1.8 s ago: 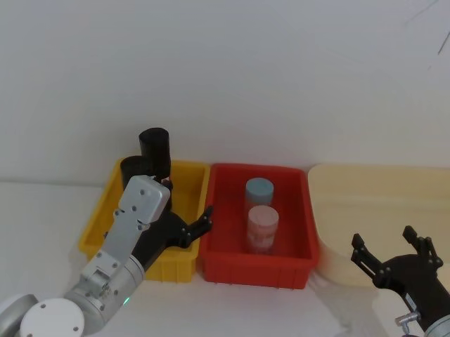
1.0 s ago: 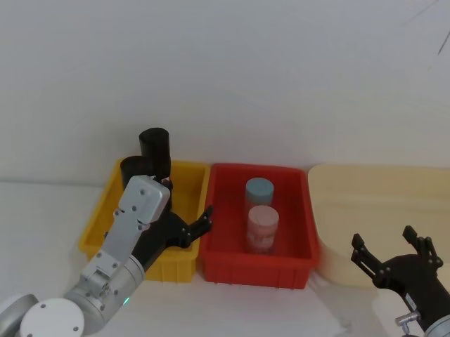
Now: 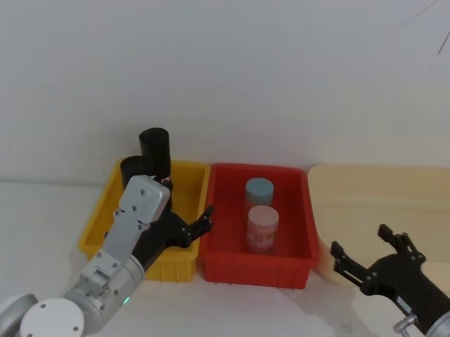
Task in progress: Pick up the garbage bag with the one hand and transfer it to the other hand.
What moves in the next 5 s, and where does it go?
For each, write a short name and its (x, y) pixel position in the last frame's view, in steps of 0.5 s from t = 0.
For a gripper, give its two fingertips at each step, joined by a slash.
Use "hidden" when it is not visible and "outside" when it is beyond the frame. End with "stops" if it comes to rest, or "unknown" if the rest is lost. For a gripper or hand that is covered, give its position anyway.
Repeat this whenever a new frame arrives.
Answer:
pink-lidded toothpick jar: (262, 230) (262, 230) (262, 230) (262, 230) (262, 230) (262, 230) (262, 230) (262, 227) (265, 217) (302, 172) (361, 150)
robot's right gripper: (333, 246)/(378, 228) (299, 250)/(341, 227) (272, 250)/(310, 224) (253, 235)/(289, 209) (246, 230)/(281, 204) (242, 229)/(275, 204) (242, 236)/(274, 210) (246, 234)/(268, 216) (250, 222)/(272, 204) (283, 168)/(309, 151) (355, 142)/(387, 129)

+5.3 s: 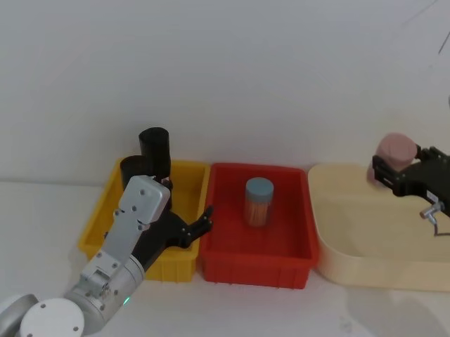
pink-lidded toothpick jar: (391, 160) (378, 205) (384, 225) stops
robot's left gripper: (171, 179)/(212, 205) (171, 179)/(212, 205) (171, 179)/(212, 205) (171, 179)/(212, 205) (174, 181)/(215, 207) (181, 191)/(220, 220) (162, 196)/(203, 223) (129, 189)/(174, 210) (113, 184)/(159, 203) (113, 173)/(157, 192) (119, 169)/(158, 185)
robot's right gripper: (376, 161)/(407, 149) (362, 203)/(391, 191) (349, 222)/(389, 204) (348, 220)/(389, 202) (352, 211)/(394, 194) (353, 209)/(396, 192) stops

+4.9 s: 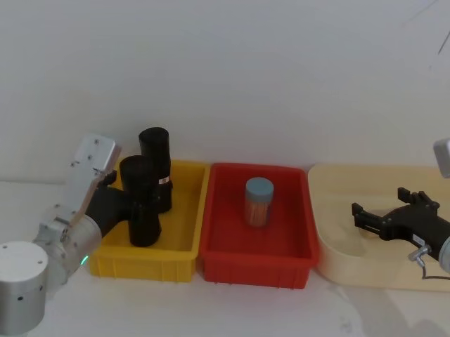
black garbage bag roll: (141, 201) (138, 199) (138, 193) (147, 165) (170, 131) (205, 138) (241, 145) (252, 144) (258, 143) stops
robot's left gripper: (117, 168)/(159, 186) (128, 170)/(152, 180) (132, 171)/(151, 179) (141, 136)/(161, 144) (159, 97)/(180, 106) (201, 107)/(220, 117) (239, 116)/(257, 126) (252, 114)/(269, 126) (256, 114)/(273, 125) stops
robot's right gripper: (354, 208)/(397, 192) (354, 208)/(397, 192) (354, 208)/(397, 192) (354, 208)/(397, 192) (354, 208)/(397, 192) (354, 208)/(397, 192) (354, 208)/(397, 192) (337, 207)/(378, 190) (296, 196)/(333, 174) (271, 182)/(306, 159) (254, 176)/(287, 152)

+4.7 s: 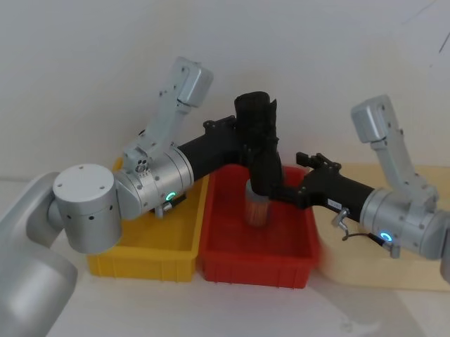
black garbage bag roll: (259, 143) (259, 143) (260, 143) (261, 143) (262, 142) (282, 143) (317, 144) (369, 147) (396, 197) (416, 228) (419, 229)
robot's left gripper: (257, 114)/(275, 125) (257, 114)/(275, 125) (257, 114)/(275, 125) (257, 114)/(275, 125) (255, 112)/(278, 127) (247, 108)/(285, 132) stops
robot's right gripper: (262, 181)/(295, 157) (250, 173)/(282, 149) (241, 174)/(272, 151) (242, 170)/(262, 155) (245, 169)/(261, 157) (263, 169)/(280, 159) (303, 168)/(322, 160) (356, 170)/(376, 164) (391, 197)/(420, 190) (399, 211)/(442, 201) (403, 215)/(446, 205)

